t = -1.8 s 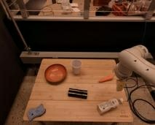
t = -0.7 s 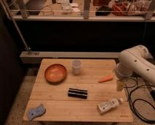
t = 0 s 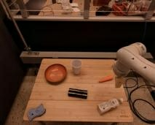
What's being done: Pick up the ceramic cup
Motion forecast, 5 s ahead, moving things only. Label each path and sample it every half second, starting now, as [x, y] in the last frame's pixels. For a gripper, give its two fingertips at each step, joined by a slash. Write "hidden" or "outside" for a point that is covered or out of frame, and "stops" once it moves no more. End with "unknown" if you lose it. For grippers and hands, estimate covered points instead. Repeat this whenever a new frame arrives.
robot's right gripper: [117, 87]/[111, 70] [115, 84]/[108, 67] [113, 81]/[105, 64] [111, 78]/[102, 62] [109, 75]/[99, 60] [107, 73]/[97, 58] [105, 71]/[94, 58] [104, 70]/[92, 57] [101, 69]/[89, 57] [98, 68]/[85, 57] [96, 68]/[82, 58]

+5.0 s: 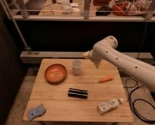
robot's right gripper: [96, 68]/[82, 58] [94, 68]/[81, 59] [92, 68]/[78, 60] [90, 69]/[76, 61] [88, 71]/[75, 64] [88, 72]/[76, 65] [88, 73]/[75, 66] [87, 74]/[75, 67] [87, 75]/[75, 67] stops

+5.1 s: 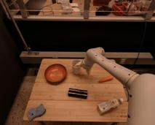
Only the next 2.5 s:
robot's right gripper: [87, 75]/[75, 68] [86, 76]/[75, 68] [85, 75]/[75, 69] [83, 75]/[77, 71] [81, 73]/[80, 72] [82, 70]/[81, 69]

